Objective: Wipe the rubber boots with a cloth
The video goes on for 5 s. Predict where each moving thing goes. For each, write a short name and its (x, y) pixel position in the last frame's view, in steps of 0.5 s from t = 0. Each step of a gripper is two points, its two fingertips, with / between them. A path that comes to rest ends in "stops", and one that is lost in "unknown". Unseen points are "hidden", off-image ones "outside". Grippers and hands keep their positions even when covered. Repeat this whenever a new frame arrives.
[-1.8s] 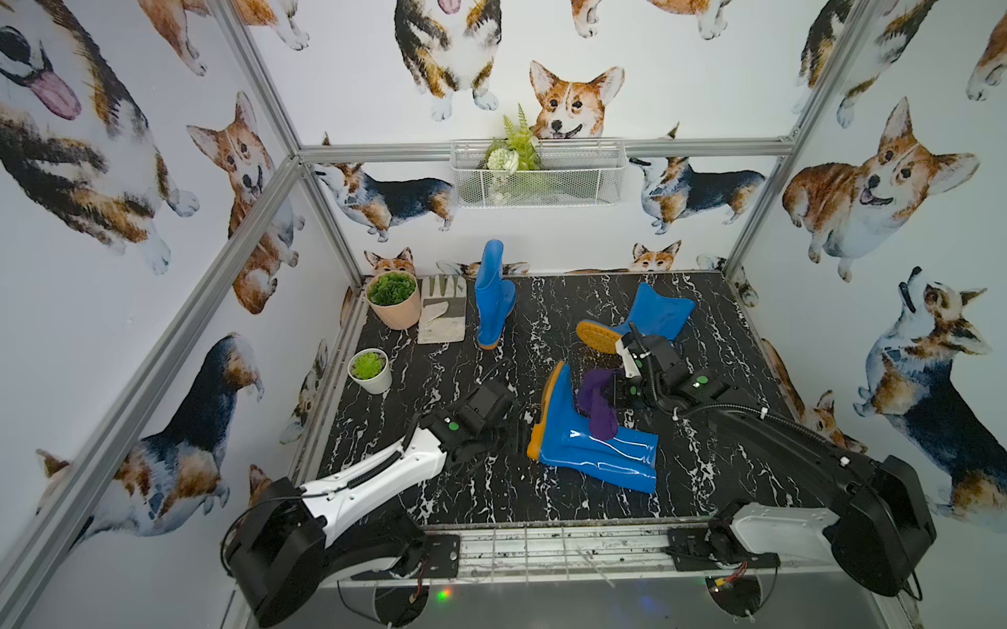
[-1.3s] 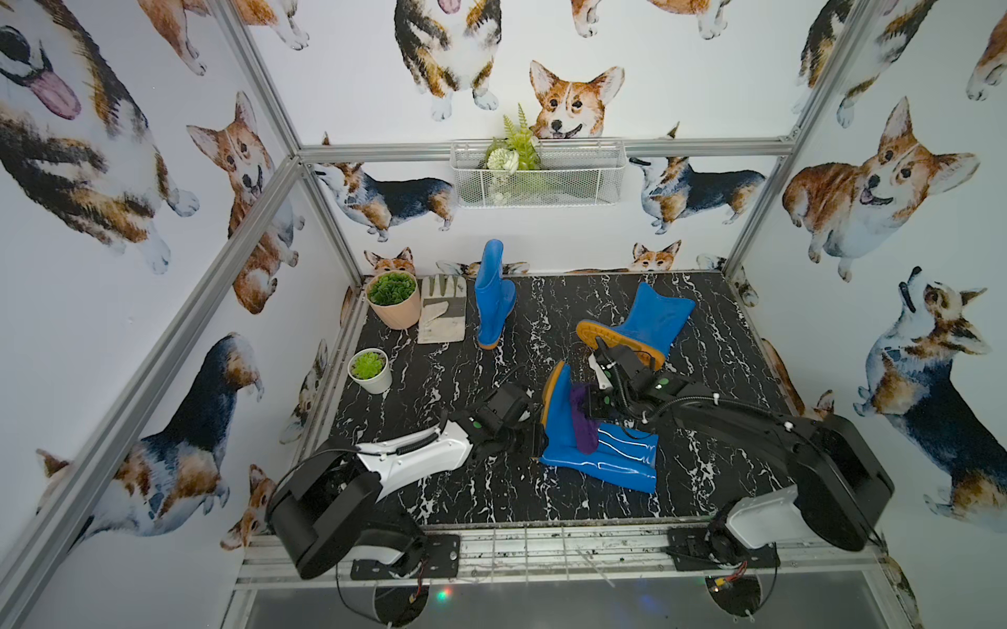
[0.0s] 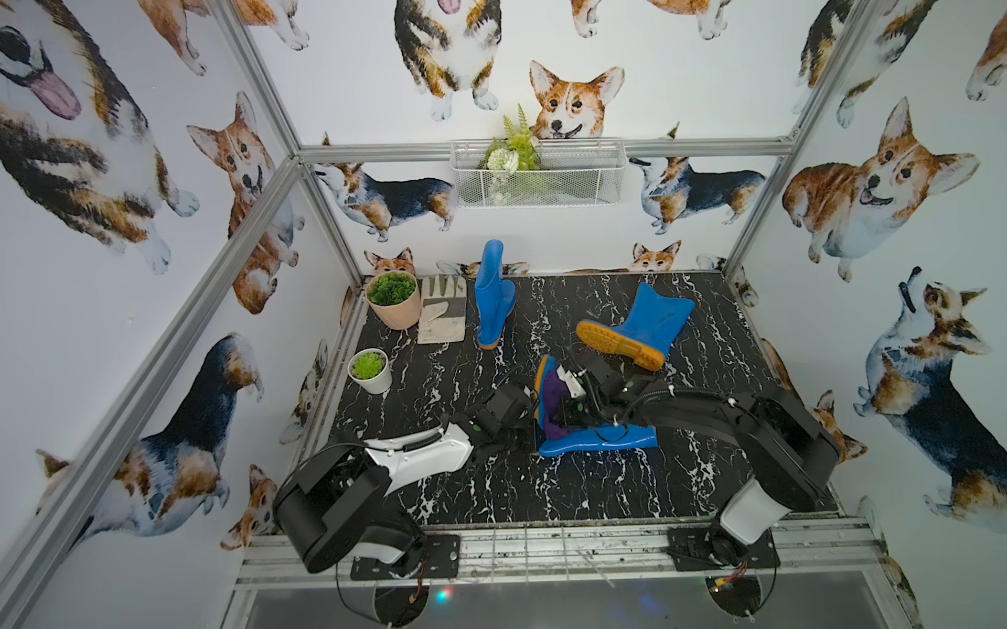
purple cloth: (555, 404) (576, 390) (554, 387) (559, 392) (537, 412) (535, 424) (542, 398) (542, 397) (537, 402) (533, 403) (541, 394)
left gripper: (538, 445)/(540, 429) (540, 445)/(541, 429) (532, 440)/(535, 423) (522, 438)/(529, 419) (514, 448)/(518, 431) (518, 454)/(520, 437) (524, 443)/(526, 427) stops
right gripper: (555, 417)/(555, 409) (576, 388)/(576, 381) (559, 390)/(559, 382) (565, 392)/(563, 385) (541, 412)/(536, 406) (538, 419)/(533, 413) (551, 387)/(546, 381) (550, 390)/(545, 384) (540, 401)/(536, 395) (533, 407)/(529, 401) (549, 392)/(544, 386)

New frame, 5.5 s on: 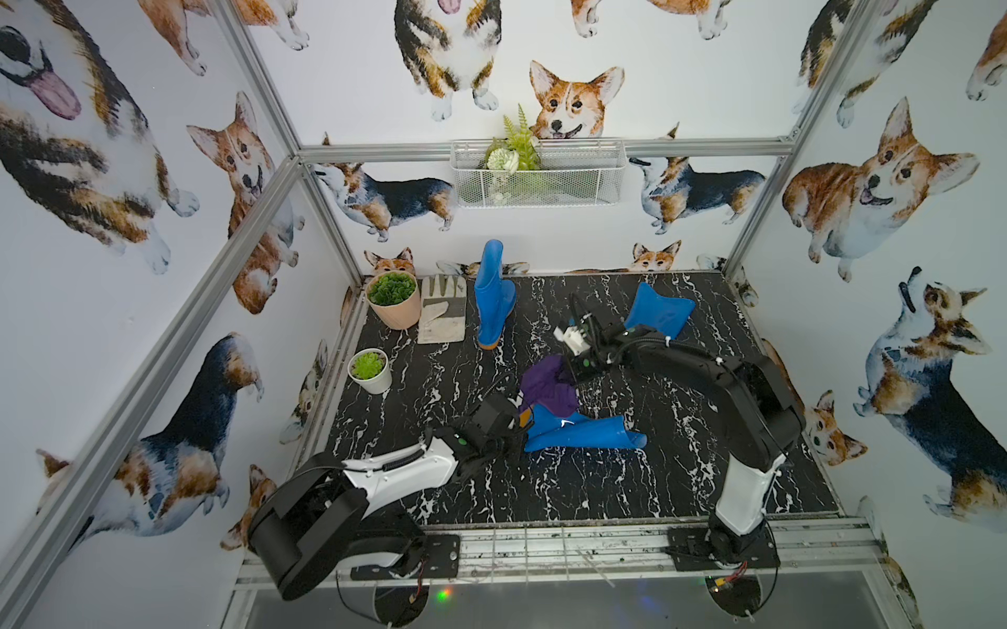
blue rubber boot: (571, 423) (567, 423) (564, 425) (558, 421) (548, 407) (598, 398) (571, 395) (527, 407) (518, 414) (533, 412) (552, 416)
purple cloth: (549, 385) (594, 367) (636, 379) (661, 387) (661, 388) (673, 385) (655, 386) (626, 393) (612, 387) (612, 384) (566, 399)
left gripper: (522, 447)/(524, 429) (572, 462)/(572, 444) (636, 481)/(635, 463) (673, 480)/(670, 464) (669, 450)/(664, 436) (667, 384)/(662, 374) (569, 381)/(564, 371) (466, 404)/(461, 395) (433, 425)/(430, 409) (472, 426)/(469, 418) (491, 429)/(488, 421)
right gripper: (565, 377)/(560, 371) (609, 361)/(607, 354) (647, 376)/(647, 369) (671, 387)/(671, 379) (672, 392)/(672, 384) (681, 384)/(681, 376) (665, 383)/(665, 375) (634, 385)/(634, 377) (620, 379)/(620, 371) (620, 376)/(620, 368) (576, 394)/(573, 387)

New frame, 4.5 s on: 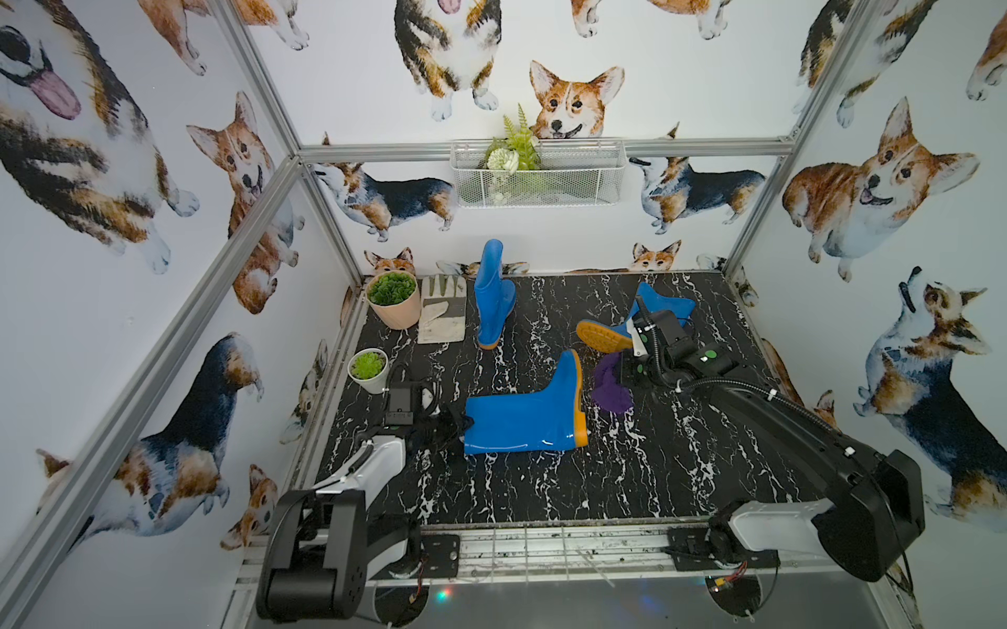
blue rubber boot: (533, 412) (552, 416) (571, 420) (567, 420) (562, 426) (562, 427) (563, 427) (570, 425) (573, 426) (575, 425) (586, 421)
purple cloth: (612, 384) (566, 399) (521, 415) (511, 414) (539, 415) (552, 412) (558, 410) (544, 411) (549, 421) (549, 424) (555, 416)
left gripper: (472, 426)/(469, 418) (491, 429)/(488, 421) (510, 431)/(507, 423) (503, 433)/(500, 425) (500, 436)/(497, 428) (500, 439)/(497, 431) (502, 441)/(499, 433) (509, 437)/(506, 430) (512, 439)/(509, 431) (515, 437)/(512, 429) (524, 430)/(520, 423)
right gripper: (620, 376)/(620, 368) (576, 394)/(573, 387) (532, 412)/(527, 406) (519, 410)/(514, 404) (547, 408)/(542, 402) (561, 403)/(557, 397) (567, 401)/(562, 395) (546, 411)/(541, 405) (551, 423)/(546, 417) (546, 432)/(540, 428) (556, 425)/(551, 419)

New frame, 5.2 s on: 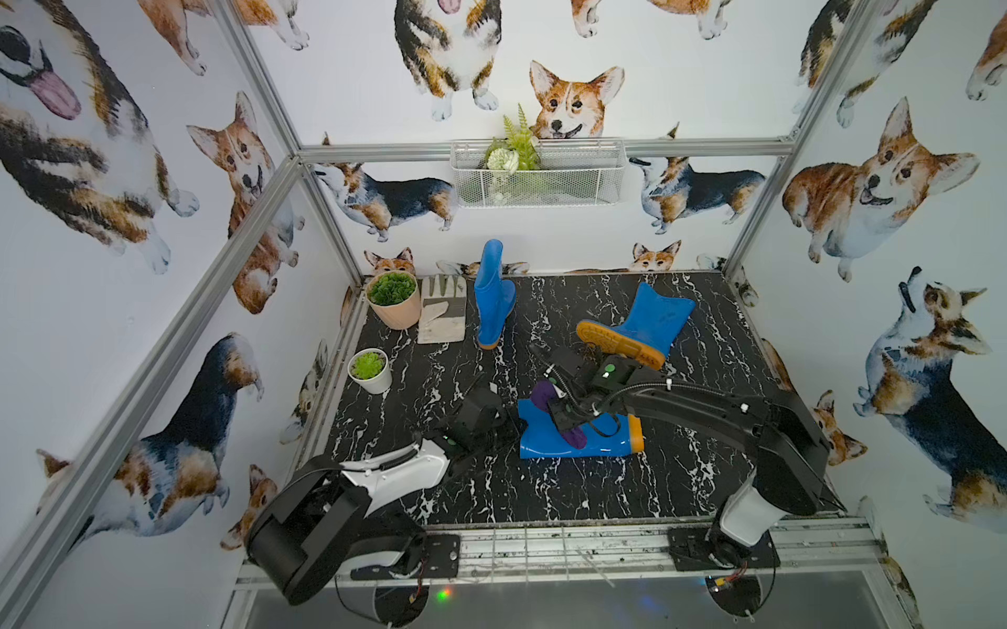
blue rubber boot: (590, 420) (590, 418) (590, 417) (581, 419) (570, 424) (568, 428) (571, 429) (577, 409) (598, 381) stops
purple cloth: (557, 412) (553, 419) (548, 426) (566, 429) (584, 426) (592, 421) (590, 421) (587, 409) (566, 423) (615, 413) (608, 403)
left gripper: (527, 428)/(524, 420) (526, 426)/(523, 418) (526, 425)/(523, 417) (519, 427)/(516, 419) (508, 431)/(504, 424) (508, 440)/(505, 432) (520, 448)/(518, 440) (535, 420)/(533, 414) (568, 388)/(566, 381) (579, 378)/(576, 371) (580, 376)/(576, 368)
right gripper: (560, 421)/(555, 415) (557, 427)/(552, 421) (553, 433)/(548, 427) (571, 435)/(566, 429) (595, 431)/(591, 423) (603, 425)/(599, 417) (599, 426)/(596, 418) (596, 423)/(595, 415) (568, 434)/(566, 426) (614, 423)/(617, 417) (609, 416)/(614, 410)

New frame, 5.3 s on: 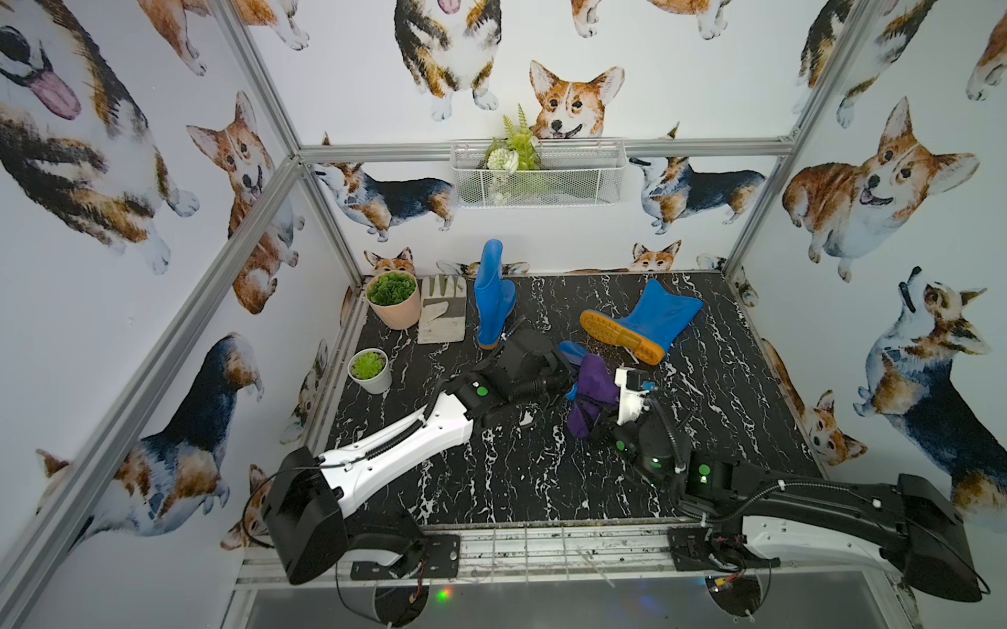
blue rubber boot: (590, 377) (581, 371) (578, 371) (552, 390) (526, 415) (533, 414) (554, 414) stops
purple cloth: (592, 396) (610, 407) (587, 386) (636, 381) (623, 376) (563, 402) (561, 408) (553, 403) (557, 399) (566, 382) (575, 365)
left gripper: (577, 376)/(574, 368) (579, 374)/(576, 366) (570, 374)/(567, 366) (530, 409)/(526, 401) (481, 448)/(478, 440) (489, 438)/(485, 430) (507, 434)/(504, 426) stops
right gripper: (595, 412)/(599, 406) (606, 421)/(612, 417) (586, 400)/(592, 396) (636, 396)/(642, 391) (623, 389)/(625, 383) (566, 407)/(562, 401) (565, 411)/(560, 405) (557, 404)/(550, 399) (560, 396)/(552, 392) (569, 377)/(561, 373) (577, 358)/(569, 355)

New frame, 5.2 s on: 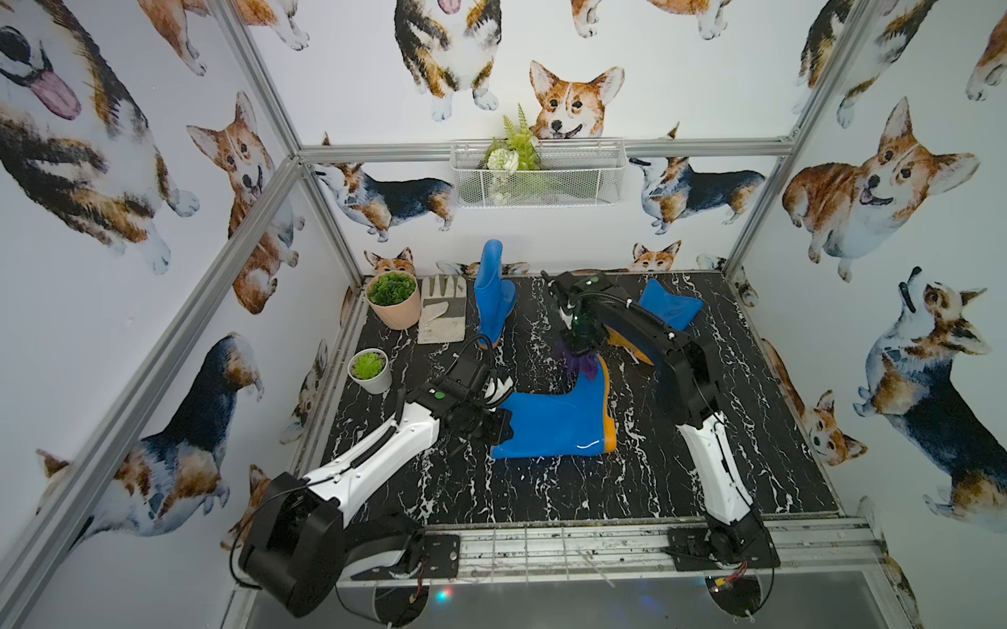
purple cloth: (579, 359) (581, 379) (584, 349) (590, 377) (592, 443) (588, 416) (584, 473) (590, 387) (566, 459) (629, 440) (667, 428)
left gripper: (511, 436)/(510, 428) (510, 437)/(508, 430) (510, 438)/(508, 431) (505, 437)/(504, 430) (505, 435)/(505, 427) (505, 433)/(505, 425) (513, 426)/(513, 418) (507, 434)/(507, 426) (508, 428)/(508, 420) (499, 426)/(500, 418) (494, 425)/(496, 417)
right gripper: (581, 351)/(573, 348) (580, 375)/(572, 371) (586, 348)/(578, 343) (593, 381)/(587, 375) (599, 448)/(593, 441) (593, 421)/(587, 414) (588, 478)/(582, 472) (593, 390)/(587, 384) (568, 462)/(562, 456) (631, 437)/(625, 430) (669, 421)/(662, 415)

